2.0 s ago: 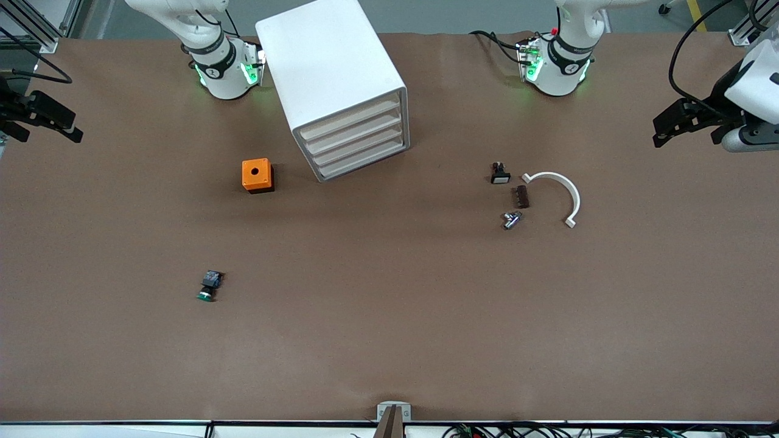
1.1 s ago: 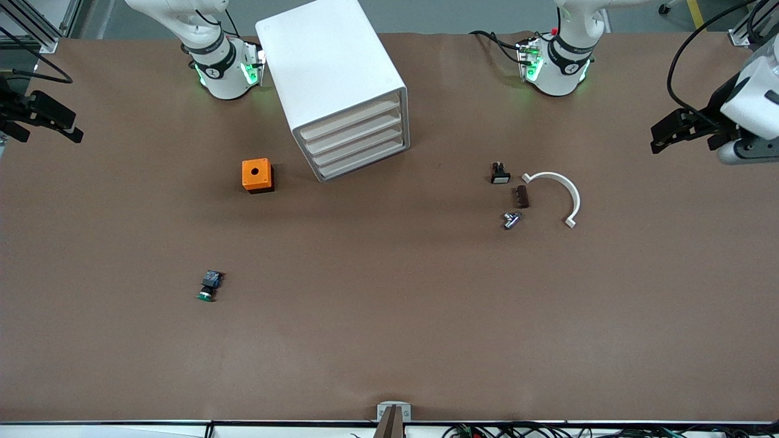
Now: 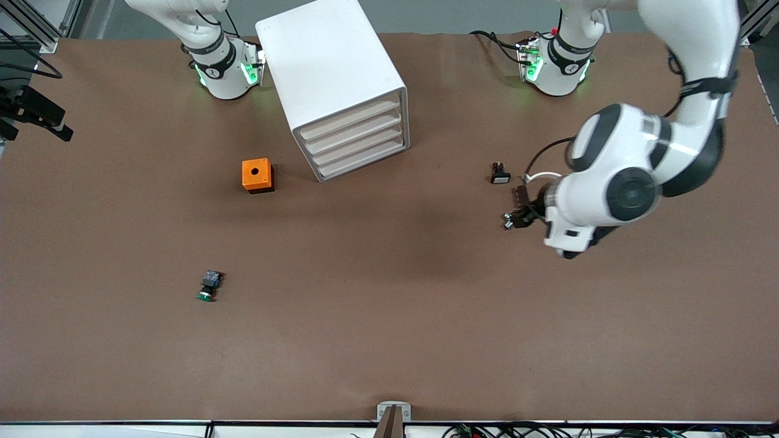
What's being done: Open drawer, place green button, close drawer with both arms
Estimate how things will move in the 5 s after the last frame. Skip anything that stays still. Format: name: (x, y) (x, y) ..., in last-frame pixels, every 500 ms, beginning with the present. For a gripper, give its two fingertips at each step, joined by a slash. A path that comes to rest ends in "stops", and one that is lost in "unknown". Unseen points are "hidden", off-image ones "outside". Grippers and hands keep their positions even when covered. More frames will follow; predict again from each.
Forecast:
white drawer: (346, 124) (346, 124) (346, 124) (346, 124) (346, 124) (346, 124) (347, 127) (362, 158) (368, 170) stops
robot's left gripper: (518, 213)/(550, 190) (454, 202)/(467, 169) (411, 189)/(413, 157) (384, 174)/(384, 146) (370, 159)/(365, 138) (363, 147)/(359, 134) (362, 143)/(361, 141) (380, 179)/(379, 177) (387, 200)/(385, 188) (412, 230)/(407, 202) (478, 266)/(475, 229)
robot's right gripper: (18, 136)/(69, 137) (32, 152)/(81, 153) (67, 195)/(110, 197) (108, 224)/(147, 230) (164, 251)/(199, 256) (183, 263)/(215, 268) (190, 273)/(221, 277) (193, 278)/(224, 283) (201, 280)/(218, 283) (203, 281)/(216, 283) (210, 269)/(224, 273)

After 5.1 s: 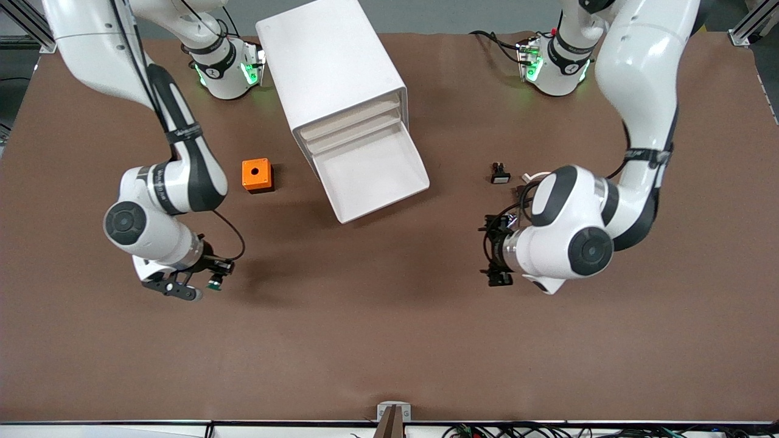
green push button: (218, 276) (267, 251) (317, 219) (355, 189) (372, 177) (384, 170) stops
robot's left gripper: (485, 268)/(482, 230) (521, 253)/(529, 212) (539, 239)/(565, 206) (542, 234)/(580, 214) (522, 242)/(561, 228) (483, 249)/(521, 241) (461, 249)/(498, 244) (446, 251)/(482, 247) (423, 249)/(457, 244) (404, 238)/(437, 231) (382, 223)/(413, 216)
robot's right gripper: (215, 266)/(229, 270) (265, 240)/(278, 247) (320, 208)/(331, 218) (355, 180)/(365, 191) (375, 170)/(383, 181) (384, 160)/(393, 171) (384, 161)/(393, 172) (387, 162)/(394, 173) (389, 162)/(400, 178) (362, 151)/(394, 166) (252, 164)/(295, 173)

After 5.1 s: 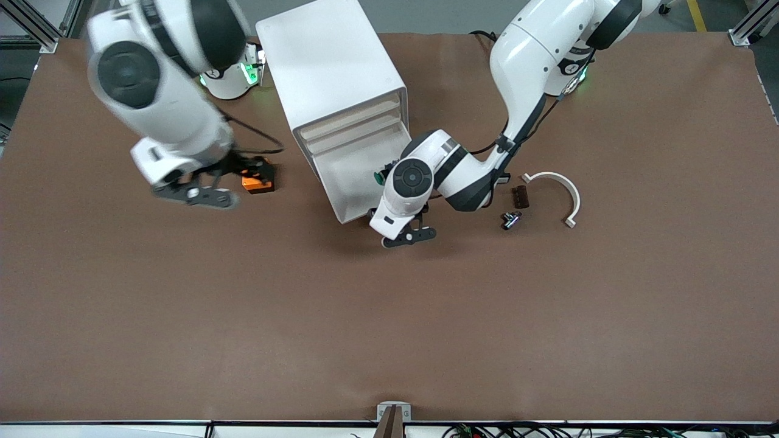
white drawer: (369, 172) (363, 159) (353, 139) (347, 128) stops
robot's left gripper: (378, 219)/(410, 212) (371, 203)/(401, 196) (355, 184)/(385, 176) (346, 166)/(375, 157) (346, 167)/(375, 157) (394, 232)/(422, 214) (512, 274)/(538, 246) (613, 246)/(650, 223) (677, 176)/(726, 162) (698, 144)/(750, 136) (680, 143)/(732, 138)
robot's right gripper: (217, 174)/(261, 181) (107, 198)/(153, 195) (38, 181)/(84, 178) (40, 181)/(88, 178) (25, 181)/(76, 178) (15, 173)/(67, 170) (13, 152)/(65, 149) (7, 145)/(58, 143) outside/(50, 136) (3, 138)/(56, 133) (3, 137)/(56, 133)

